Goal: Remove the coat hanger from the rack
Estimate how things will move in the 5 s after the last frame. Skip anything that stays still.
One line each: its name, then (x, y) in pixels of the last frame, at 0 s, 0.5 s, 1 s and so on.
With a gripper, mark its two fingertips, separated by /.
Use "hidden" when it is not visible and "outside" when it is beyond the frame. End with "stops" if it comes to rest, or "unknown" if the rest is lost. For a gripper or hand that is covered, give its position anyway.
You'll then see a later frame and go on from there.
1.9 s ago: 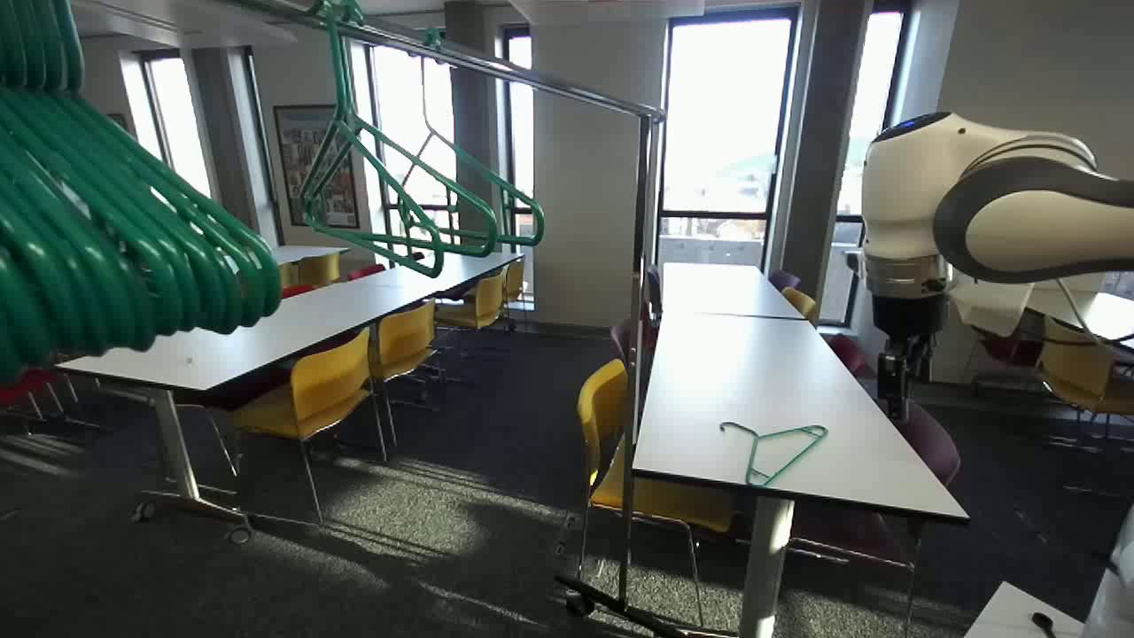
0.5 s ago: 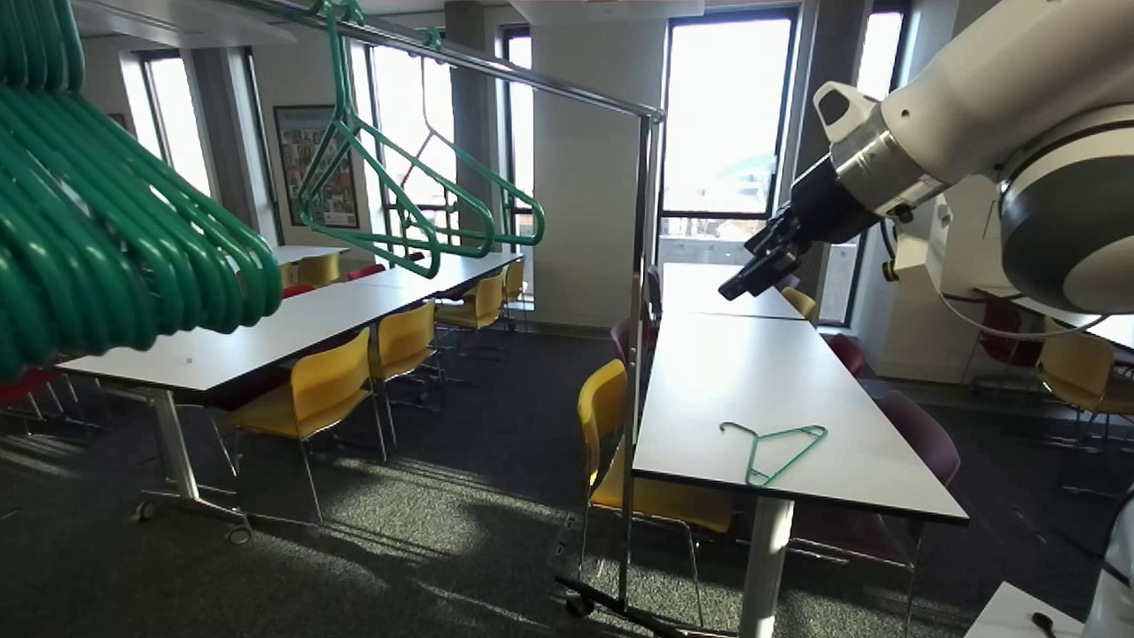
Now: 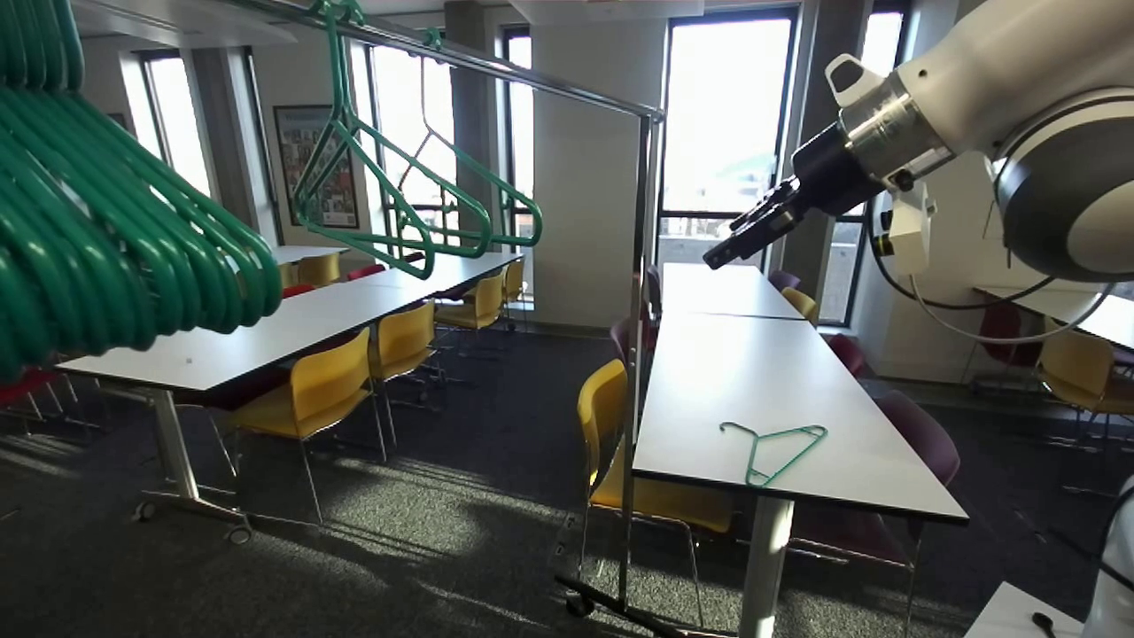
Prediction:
green plastic coat hanger: (454, 174) (454, 174) (454, 174) (454, 174) (454, 174) (453, 174) (452, 175) (452, 174) (446, 150) (476, 135) (532, 132)
gripper: (732, 231)/(708, 260) (728, 243)/(708, 280) (662, 205)/(646, 262) (588, 154)/(558, 218) (558, 131)/(512, 175) (570, 170)/(516, 193) (540, 205)/(485, 214) (513, 214)/(490, 218) (508, 206)/(504, 207) (541, 156)/(537, 157) (611, 161)/(607, 162)

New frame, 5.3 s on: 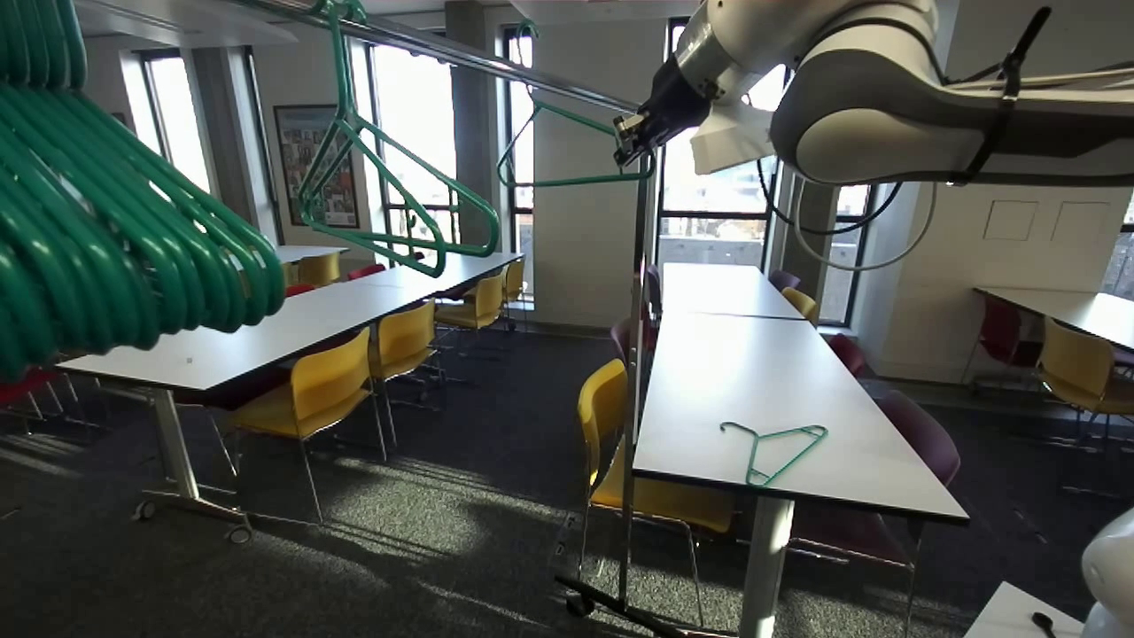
green plastic coat hanger: (562, 131) (566, 154) (571, 178) (578, 198) (591, 212) (603, 226) (706, 254) (815, 283) (909, 303) (906, 265) (868, 238)
gripper: (622, 159)/(618, 159) (648, 174)/(645, 176) (636, 191)/(634, 192) (629, 194)/(627, 196) (625, 207)/(623, 208) (675, 235)/(673, 237) (778, 277)/(775, 280) (891, 322)/(888, 324) (988, 308)/(985, 311) (988, 264)/(986, 267) (937, 233)/(936, 237)

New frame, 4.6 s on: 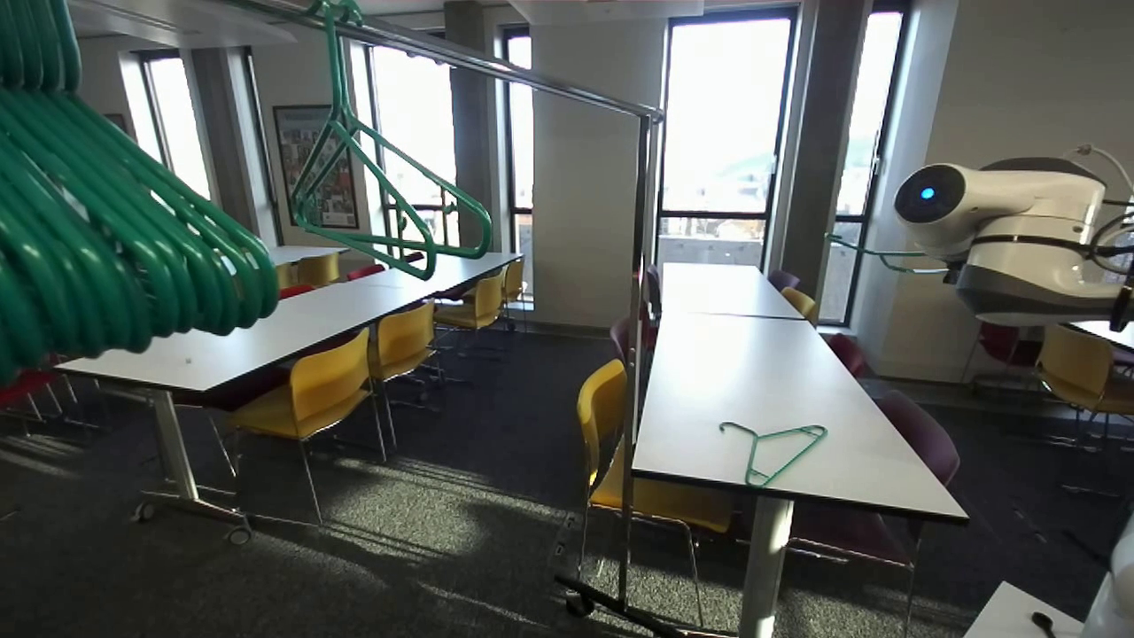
green plastic coat hanger: (897, 259) (862, 235) (854, 246) (834, 277) (814, 308) (784, 337) (767, 344) hidden hidden hidden hidden
gripper: (975, 255)/(974, 259) (936, 233)/(935, 236) (927, 240)/(926, 244) (889, 266)/(889, 269) (860, 298)/(860, 301) (826, 328)/(826, 331) (809, 342)/(808, 345) (807, 357)/(807, 359) (797, 370)/(797, 373) (797, 372)/(797, 375) (790, 411)/(790, 414)

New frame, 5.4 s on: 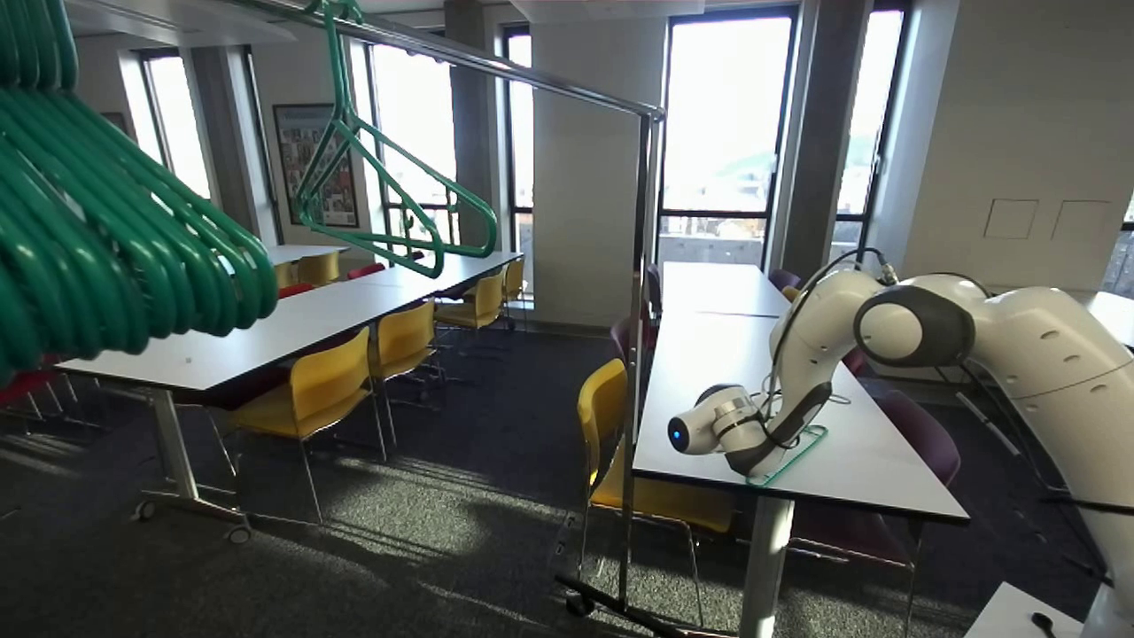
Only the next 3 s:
gripper: (776, 425)/(776, 428) (774, 428)/(775, 434) (772, 425)/(774, 452) (744, 425)/(745, 458) (734, 422)/(733, 453) (727, 463)/(730, 491) (733, 479)/(743, 502)

